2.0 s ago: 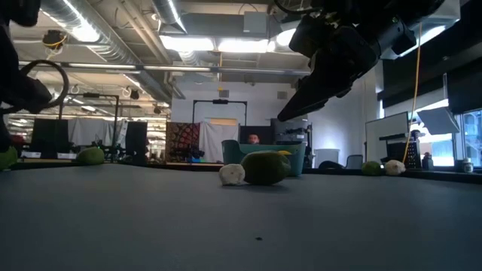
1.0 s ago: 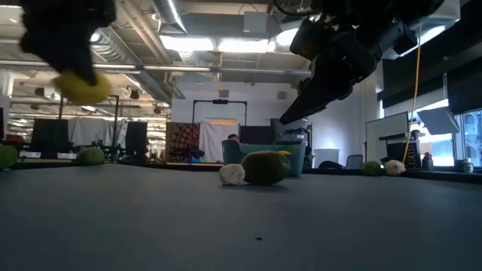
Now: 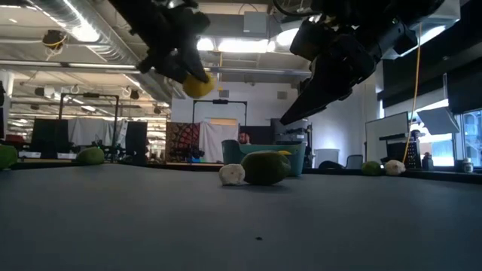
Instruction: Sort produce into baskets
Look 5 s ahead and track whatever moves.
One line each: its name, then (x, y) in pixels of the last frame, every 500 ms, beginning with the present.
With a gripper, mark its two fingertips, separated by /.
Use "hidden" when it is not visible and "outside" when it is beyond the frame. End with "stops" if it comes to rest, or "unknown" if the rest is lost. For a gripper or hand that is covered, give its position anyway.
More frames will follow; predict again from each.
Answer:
yellow lemon: (199, 84) (218, 104) (230, 118) (237, 121) (243, 130) (241, 138) (240, 145) stops
robot's left gripper: (196, 87)/(206, 83) (215, 106)/(225, 103) (226, 122)/(235, 119) (237, 116)/(246, 113) (239, 135)/(248, 133) (237, 143)/(246, 142) (233, 140)/(247, 139) (237, 113)/(249, 110) (243, 105)/(253, 101) (239, 113)/(246, 110) (230, 130)/(237, 126)

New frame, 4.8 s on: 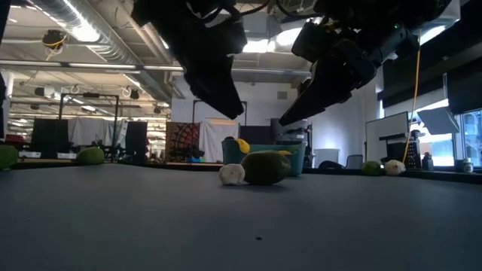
white garlic bulb: (232, 175) (232, 175) (232, 175) (229, 174) (218, 167) (175, 125) (84, 67) hidden hidden hidden hidden
robot's left gripper: (235, 119)/(241, 114) (227, 163)/(234, 162) (234, 177)/(243, 178) (237, 177)/(240, 178) (227, 172)/(229, 173) (195, 130)/(196, 127) (124, 80)/(122, 69) outside outside outside outside

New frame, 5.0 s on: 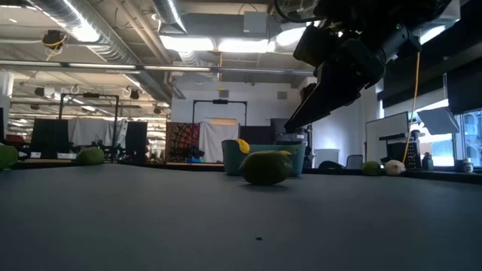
green lime: (266, 168) (266, 168) (266, 168) (266, 168) (266, 168) (266, 168) (266, 168) (266, 168) (263, 168) (252, 168) (251, 168)
robot's left gripper: outside outside (84, 91)/(91, 70) (191, 78)/(204, 59) (233, 105)/(247, 90) (265, 110)/(280, 98) (277, 109)/(292, 101) (267, 136)/(289, 128) (257, 161)/(281, 159) (258, 173)/(282, 171) (262, 173)/(274, 172)
robot's right gripper: (294, 123)/(287, 130) (294, 122)/(287, 129) (294, 123)/(288, 130) (310, 133)/(300, 140) (337, 123)/(321, 128) (376, 132)/(356, 133) (373, 137)/(356, 137) stops

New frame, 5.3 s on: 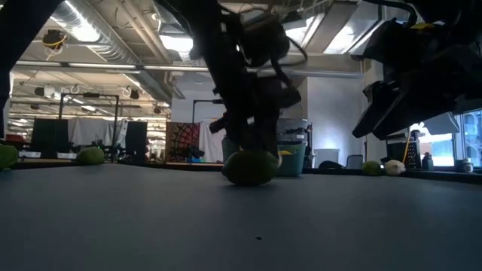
white garlic bulb: (269, 158) (249, 104) (166, 73) (11, 20) hidden hidden hidden hidden hidden hidden hidden
robot's left gripper: (263, 161)/(274, 160) (250, 109)/(260, 102) (185, 80)/(192, 68) outside outside outside outside outside outside (14, 67)/(12, 64) (62, 80)/(63, 84)
robot's right gripper: (372, 136)/(355, 136) (372, 135)/(354, 136) (371, 134)/(353, 135) (368, 130)/(351, 132) stops

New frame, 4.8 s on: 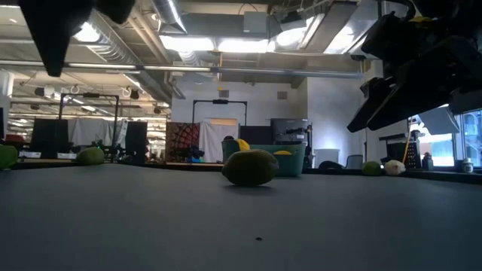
green lime: (5, 157) (5, 157) (5, 157) (5, 157) (5, 157) (7, 156) (17, 151) (28, 147) (74, 120) (144, 77) (213, 34)
robot's left gripper: (54, 75)/(53, 77) (48, 99)/(45, 108) (21, 110)/(14, 124) (14, 119)/(0, 133) (15, 138)/outside (2, 146)/outside outside (17, 157)/outside (69, 131)/(65, 138) (143, 110)/(146, 106) (229, 57)/(236, 37)
robot's right gripper: (366, 128)/(350, 131) (366, 128)/(349, 130) (366, 128)/(349, 130) (366, 128)/(349, 130) (364, 128)/(348, 130) (364, 128)/(348, 130) (364, 128)/(348, 130) (365, 128)/(349, 130) (365, 128)/(349, 130) (356, 116)/(340, 119) (328, 60)/(313, 66)

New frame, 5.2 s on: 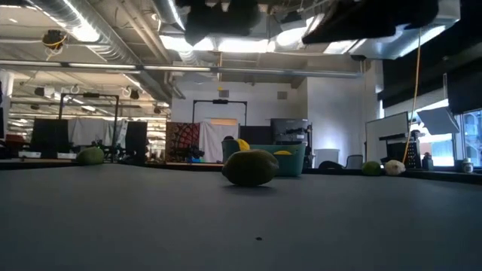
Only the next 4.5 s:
green lime: (241, 17) (269, 13) (297, 10) (306, 7) (325, 7) (436, 20) hidden hidden hidden hidden
robot's left gripper: (250, 33)/(256, 8) (296, 29)/outside (309, 29)/outside (310, 26)/outside (300, 32)/outside (285, 55)/(301, 24) (286, 54)/(299, 28) (282, 64)/(295, 42) (281, 64)/(294, 43) (280, 67)/(293, 46)
robot's right gripper: (317, 40)/(304, 42) (311, 25)/(297, 21) (307, 25)/(295, 14) (301, 15)/(294, 10) (327, 11)/(315, 12) (478, 14)/(429, 38) outside outside outside outside

